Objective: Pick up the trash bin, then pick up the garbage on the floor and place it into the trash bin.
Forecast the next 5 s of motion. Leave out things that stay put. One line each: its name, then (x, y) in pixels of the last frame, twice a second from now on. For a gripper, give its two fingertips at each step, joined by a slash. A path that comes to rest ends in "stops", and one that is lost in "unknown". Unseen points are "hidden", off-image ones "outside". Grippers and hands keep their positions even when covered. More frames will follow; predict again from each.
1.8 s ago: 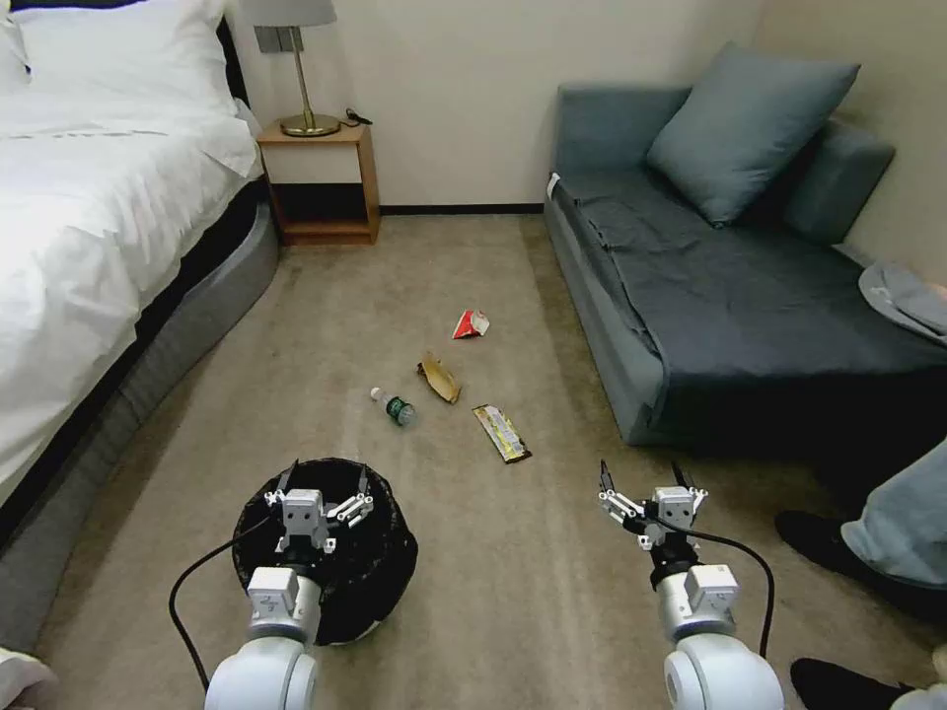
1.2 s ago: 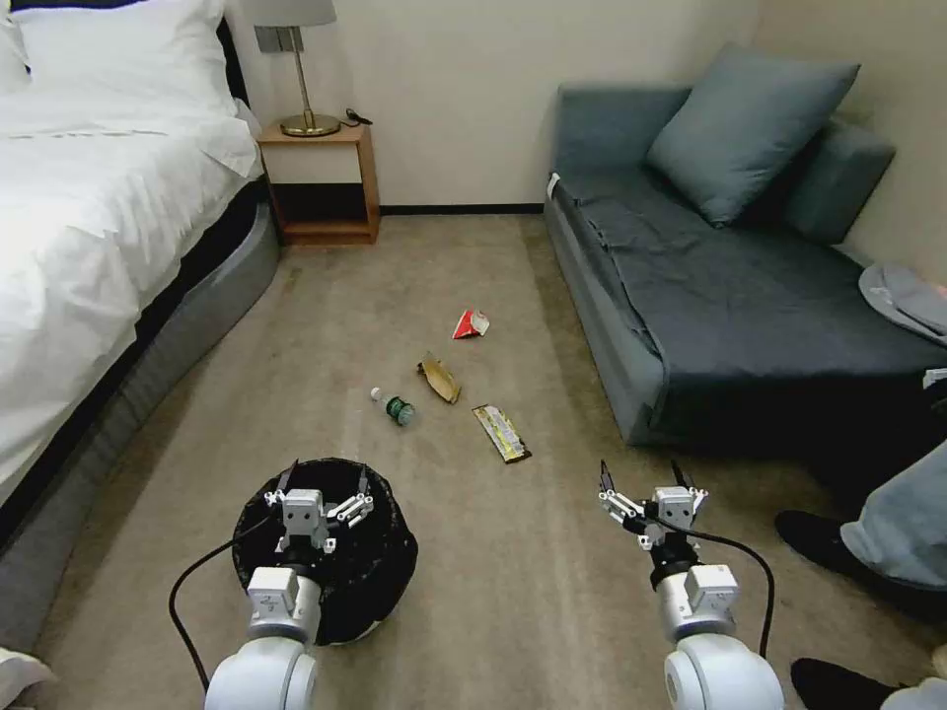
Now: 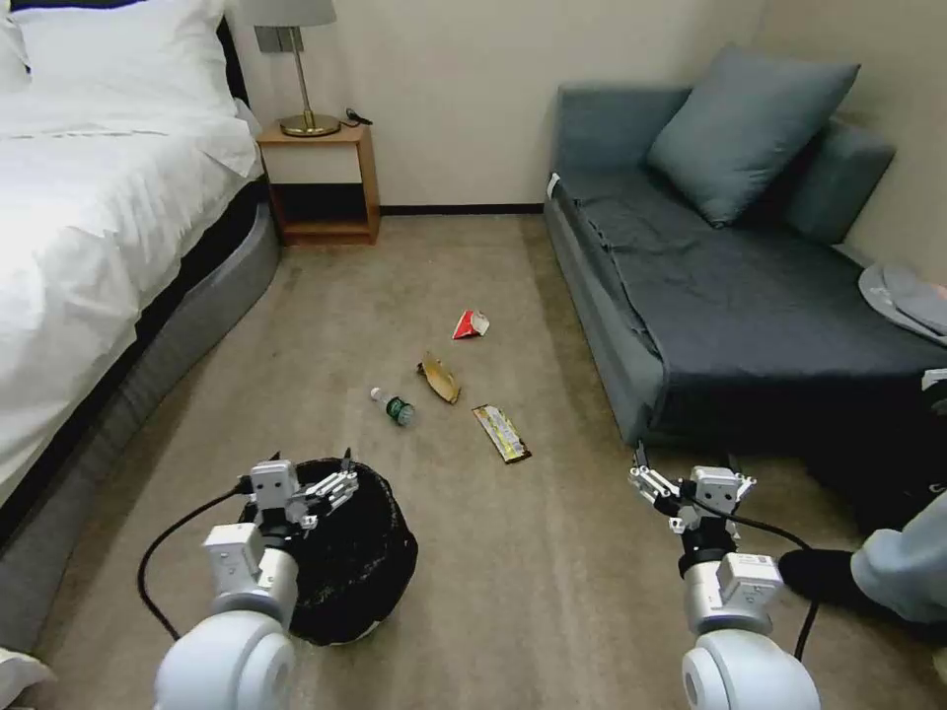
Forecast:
trash bin with black liner: (327, 550) (327, 550) (326, 551) (325, 553) (323, 555) (330, 550) (291, 524) (262, 513) (242, 511) stops
yellow snack wrapper: (502, 433) (502, 433) (502, 433) (502, 433) (502, 433) (502, 433) (502, 433) (503, 442) (504, 453) (508, 487) (512, 532)
brown paper bag: (438, 379) (438, 379) (438, 379) (438, 379) (438, 379) (438, 379) (438, 379) (439, 386) (439, 394) (439, 422) (437, 456)
plastic bottle with green label: (395, 407) (395, 407) (395, 407) (395, 407) (395, 407) (395, 407) (395, 407) (395, 415) (394, 425) (390, 457) (384, 498)
crushed red paper cup: (471, 325) (471, 325) (471, 325) (471, 325) (471, 325) (471, 325) (471, 325) (472, 330) (473, 336) (473, 356) (474, 380)
robot's left gripper: (280, 461)/(350, 454) (205, 512)/(281, 496) (206, 550)/(274, 530) (215, 566)/(272, 546) (240, 558)/(263, 550) (255, 550)/(259, 549) (211, 518)/(213, 517) (153, 508)/(156, 506) (144, 509)/(147, 508) (152, 504)/(154, 503) (160, 504)/(163, 503)
robot's right gripper: (720, 447)/(642, 442) (700, 447)/(624, 444) (704, 446)/(629, 444) (700, 445)/(626, 443) (703, 445)/(628, 442) (705, 445)/(630, 442) (703, 435)/(628, 431) (681, 424)/(609, 424) (670, 427)/(599, 429) stops

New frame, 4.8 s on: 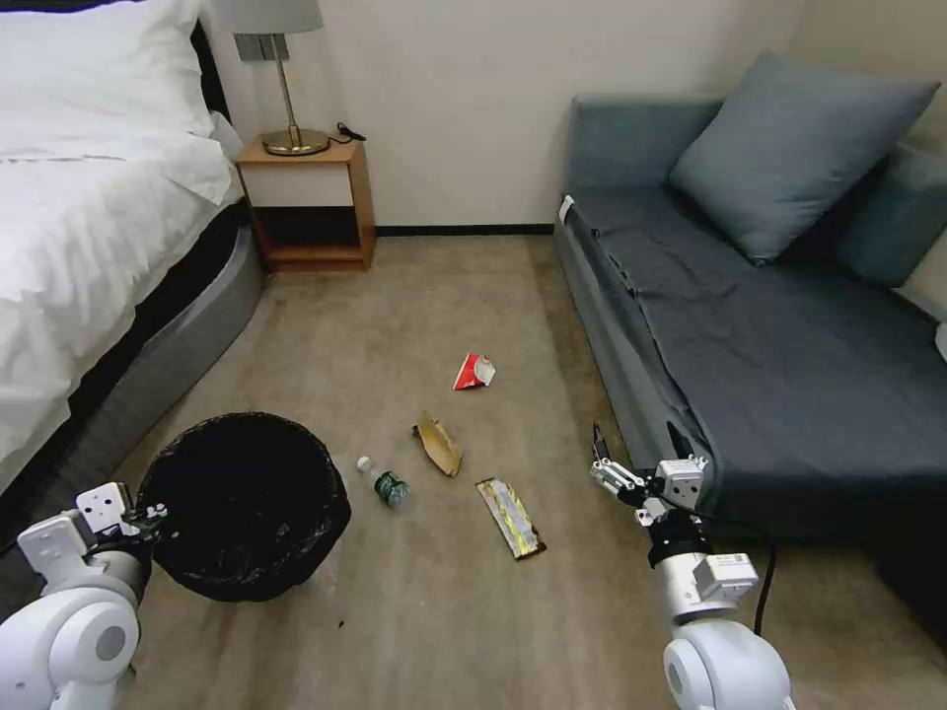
trash bin with black liner: (243, 507) (243, 506) (241, 501) (240, 503) (231, 508) (222, 514) stops
yellow snack wrapper: (511, 518) (513, 555) (516, 598) (516, 598) (516, 598) (516, 598) (516, 598) (518, 596) (520, 591) (530, 590) (549, 591)
brown paper bag: (438, 445) (436, 473) (435, 506) stops
plastic bottle with green label: (386, 485) (380, 518) (376, 558) stops
crushed red paper cup: (473, 373) (475, 392) (475, 414) stops
robot's left gripper: (158, 505)/(161, 503) (157, 502)/(160, 501) (156, 501)/(159, 500) (155, 500)/(158, 498) (148, 511)/(150, 509) (134, 519)/(137, 518) (126, 518)/(129, 517) (123, 517)/(125, 516) (121, 517)/(124, 515) (126, 516)/(129, 515) (130, 515)/(133, 514)
robot's right gripper: (669, 427)/(598, 430) (666, 428)/(595, 432) (664, 427)/(593, 432) (582, 487)/(526, 485) (567, 569)/(516, 582) (554, 590)/(506, 606) (544, 589)/(498, 605) (541, 591)/(505, 603) (541, 592)/(513, 602) (553, 590)/(528, 600) (564, 590)/(549, 596)

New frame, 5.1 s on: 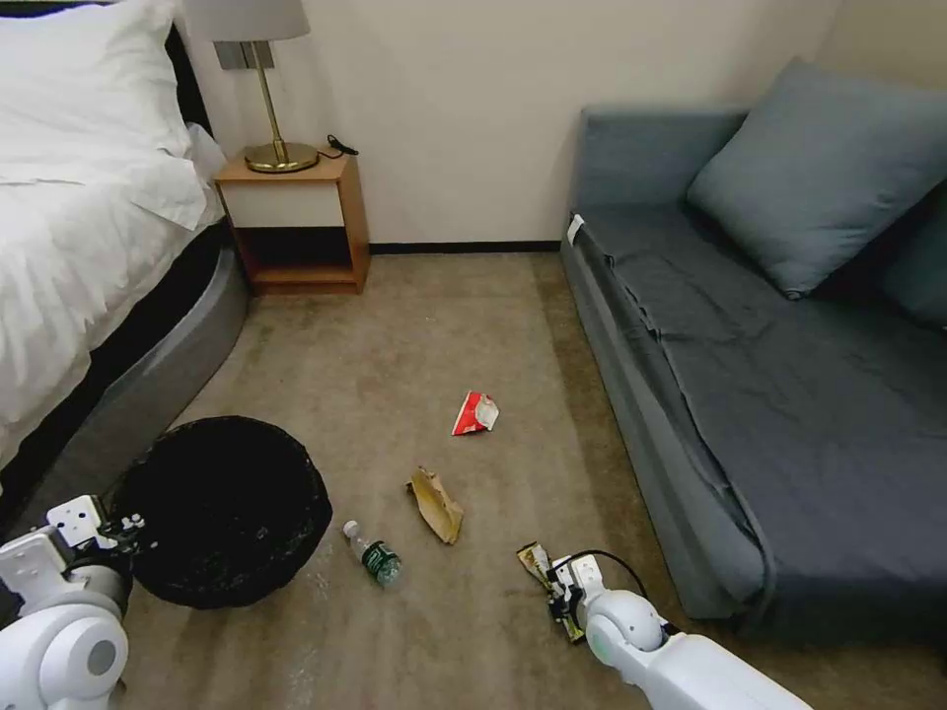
trash bin with black liner: (220, 512) (222, 512) (257, 510) (273, 508) (277, 505) (273, 507) (242, 506) (217, 506) (210, 508) stops
yellow snack wrapper: (553, 592) (556, 575) (396, 457) (262, 448) (271, 477) (265, 505) (259, 544) (242, 551) (237, 552) (243, 555) (239, 559)
robot's left gripper: (132, 515)/(135, 514) (133, 514)/(135, 513) (178, 506)/(180, 505) (195, 503)/(197, 502) (200, 499)/(203, 498) (201, 501)/(203, 500) (174, 505)/(177, 504) (115, 506)/(118, 505) (117, 513)/(120, 511) (122, 514)/(125, 513) (109, 520)/(112, 519)
robot's right gripper: (563, 591)/(554, 594) (554, 569)/(554, 569) (421, 402)/(420, 403) (255, 460)/(255, 460) (279, 485)/(266, 493) (286, 471)/(233, 503) (331, 366)/(265, 396) (492, 419)/(439, 443) (474, 472)/(425, 497) (440, 496)/(398, 525) (452, 483)/(415, 514)

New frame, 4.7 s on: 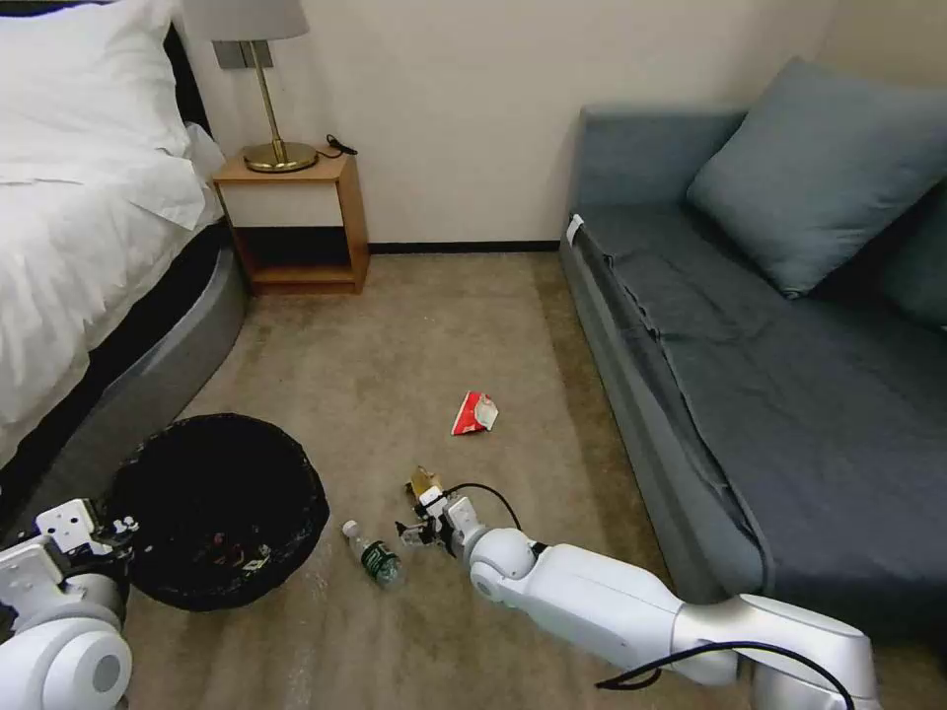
trash bin with black liner: (218, 512) (204, 516) (192, 520) (188, 520) (192, 517) (203, 514) (204, 509) (218, 502) (234, 497) (233, 500) (215, 502)
yellow snack wrapper: (246, 556) (235, 562) (225, 566) (223, 565) (227, 563) (236, 560) (236, 556) hidden hidden (242, 553) (221, 554)
brown paper bag: (435, 506) (434, 506) (432, 508) (428, 513) (427, 506) (444, 452) (364, 384) (289, 431) (239, 501) (250, 537) (230, 539)
robot's left gripper: (121, 515)/(124, 514) (101, 523)/(104, 521) (83, 528)/(86, 526) (82, 529)/(85, 527) (88, 525)/(91, 524) (103, 518)/(107, 517) (106, 513)/(109, 512) (133, 503)/(136, 502) (144, 501)/(146, 499) (144, 508)/(147, 506) (92, 503)/(95, 502)
robot's right gripper: (437, 495)/(397, 525) (456, 485)/(421, 515) (450, 502)/(423, 528) (439, 520)/(432, 528) (437, 515)/(437, 515) (459, 460)/(459, 460) (409, 365)/(409, 365) (269, 472)/(269, 472) (262, 501)/(255, 508) (297, 388)/(248, 419) (467, 431)/(421, 465)

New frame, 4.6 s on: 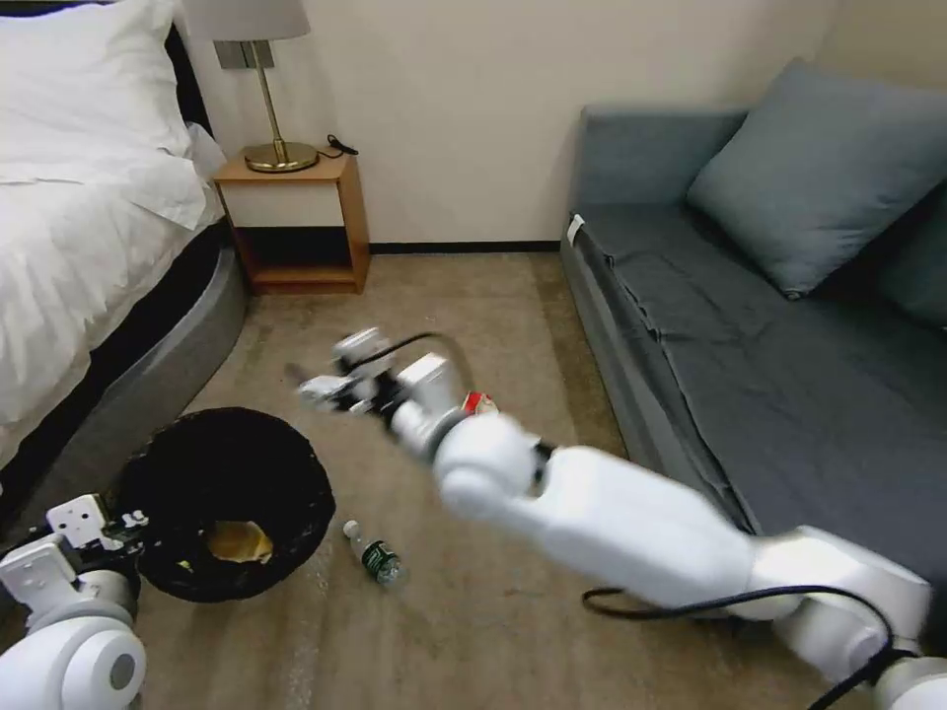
trash bin with black liner: (223, 504) (211, 501) (199, 498) (190, 498) (191, 501) (192, 503) (180, 504) (185, 503) (214, 496) (238, 492) (241, 496)
yellow snack wrapper: (229, 556) (219, 554) (208, 551) (200, 551) (200, 554) (201, 556) (187, 558) (191, 557) (218, 549) (242, 544) (249, 544)
brown paper bag: (238, 541) (227, 538) (217, 535) (212, 535) (212, 538) (213, 540) (199, 541) (204, 541) (229, 534) (246, 528) hidden
plastic bottle with green label: (376, 558) (376, 558) (376, 558) (376, 558) (376, 558) (377, 556) (400, 500) (379, 416) (294, 445) (242, 513) (239, 545)
robot's left gripper: (129, 508)/(132, 507) (91, 501)/(94, 500) (93, 505)/(96, 504) (87, 508)/(91, 506) (86, 510)/(89, 508) (87, 512)/(90, 510) (81, 513)/(84, 512) (80, 512)/(83, 511) (124, 502)/(126, 501) (144, 496)/(147, 495) (155, 500)/(158, 499)
robot's right gripper: (352, 338)/(298, 369) (455, 482)/(412, 517) (420, 536)/(383, 579) (418, 540)/(383, 581) (411, 556)/(380, 598) (404, 557)/(382, 586) (421, 535)/(410, 549) (451, 401)/(436, 413) (270, 483)/(249, 503) (279, 515)/(254, 543) (286, 468)/(225, 525)

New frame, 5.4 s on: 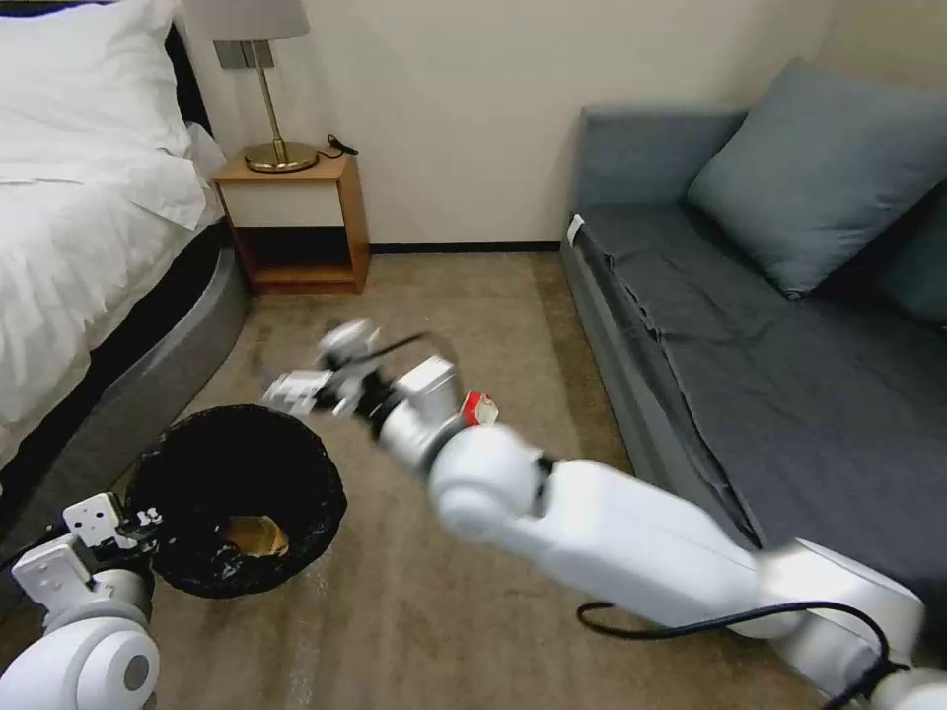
trash bin with black liner: (235, 500) (234, 496) (230, 493) (223, 494) (219, 494) (219, 493) (218, 494) (218, 498) (217, 501) (212, 502) (208, 502)
brown paper bag: (253, 535) (252, 531) (249, 526) (243, 527) (240, 527) (240, 526) (240, 527) (240, 530) (238, 533) stops
plastic bottle with green label: (228, 559) (226, 556) (223, 553) (217, 554) (215, 553) (215, 552) (214, 553) (213, 558) (211, 562) stops
crushed red paper cup: (475, 414) (475, 414) (475, 414) (474, 427) (473, 459) (474, 520) (474, 553) stops
robot's left gripper: (145, 505)/(147, 503) (136, 502)/(139, 501) (139, 501)/(141, 500) (126, 503)/(128, 502) (128, 503)/(130, 502) (127, 504)/(130, 502) (127, 503)/(129, 502) (128, 507)/(131, 506) (121, 513)/(124, 512) (122, 513)/(124, 511) (108, 513)/(111, 512)
robot's right gripper: (335, 325)/(261, 363) (545, 243)/(473, 269) (663, 368)/(583, 383) (639, 376)/(563, 393) (635, 376)/(560, 394) (632, 378)/(557, 396) (605, 385)/(534, 402) (501, 492)/(445, 493) (504, 518)/(454, 519) (510, 548)/(463, 551) (503, 549)/(476, 552)

